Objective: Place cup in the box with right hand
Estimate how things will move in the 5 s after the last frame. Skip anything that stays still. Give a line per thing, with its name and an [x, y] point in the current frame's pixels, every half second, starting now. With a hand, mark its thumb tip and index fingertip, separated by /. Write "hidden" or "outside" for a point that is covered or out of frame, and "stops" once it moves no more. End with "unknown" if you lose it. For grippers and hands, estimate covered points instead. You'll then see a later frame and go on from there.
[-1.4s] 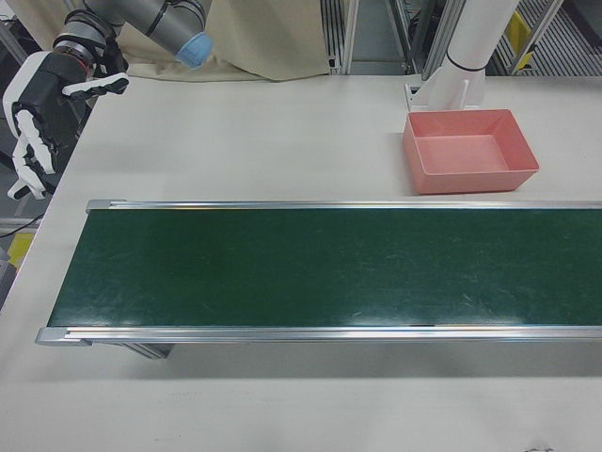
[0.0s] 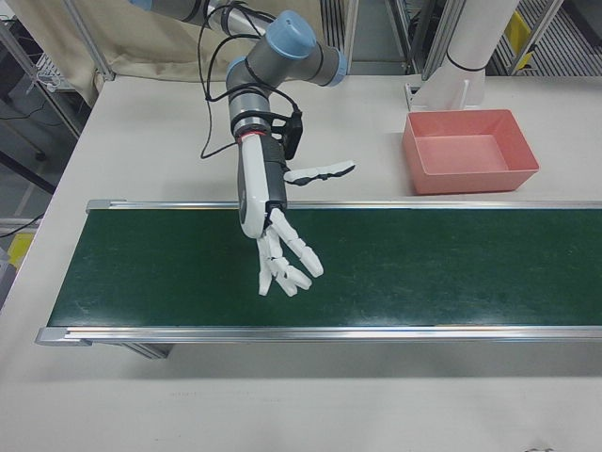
blue plastic cup: hidden hidden hidden hidden hidden hidden [600, 251] [579, 251] [548, 251] [511, 250] [469, 250]
five-fingered robot hand: [354, 166]/[320, 273] [363, 178]/[327, 280] [374, 191]/[335, 288] [393, 194]/[360, 294] [406, 198]/[377, 298] [410, 200]/[385, 297] [414, 202]/[392, 296] [415, 206]/[395, 298] [416, 212]/[396, 302] [419, 212]/[399, 302] [422, 210]/[404, 301]

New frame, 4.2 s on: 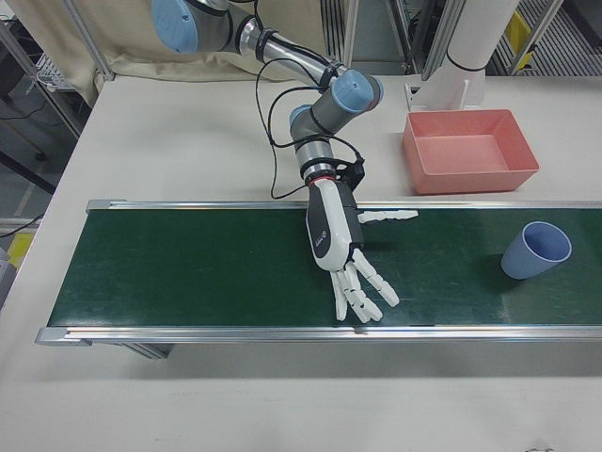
blue plastic cup: [536, 250] [494, 250] [457, 248] [431, 243] [404, 238] [411, 200] [460, 119] [479, 101] [486, 103] [474, 116] [462, 129]
five-fingered robot hand: [417, 214]/[396, 303] [420, 212]/[401, 302] [422, 212]/[405, 297] [419, 216]/[406, 288] [417, 221]/[407, 278] [428, 186]/[433, 238] [457, 99]/[490, 158] [475, 80]/[506, 132] [488, 81]/[510, 125] [489, 67]/[514, 123] [489, 53]/[519, 122]

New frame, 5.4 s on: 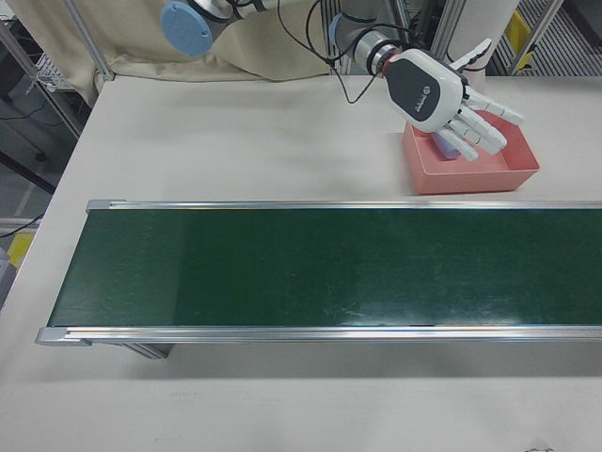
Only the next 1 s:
blue plastic cup: [452, 139] [462, 139] [471, 139]
five-fingered robot hand: [489, 41]/[522, 121] [375, 67]/[370, 172] [271, 90]/[229, 219]

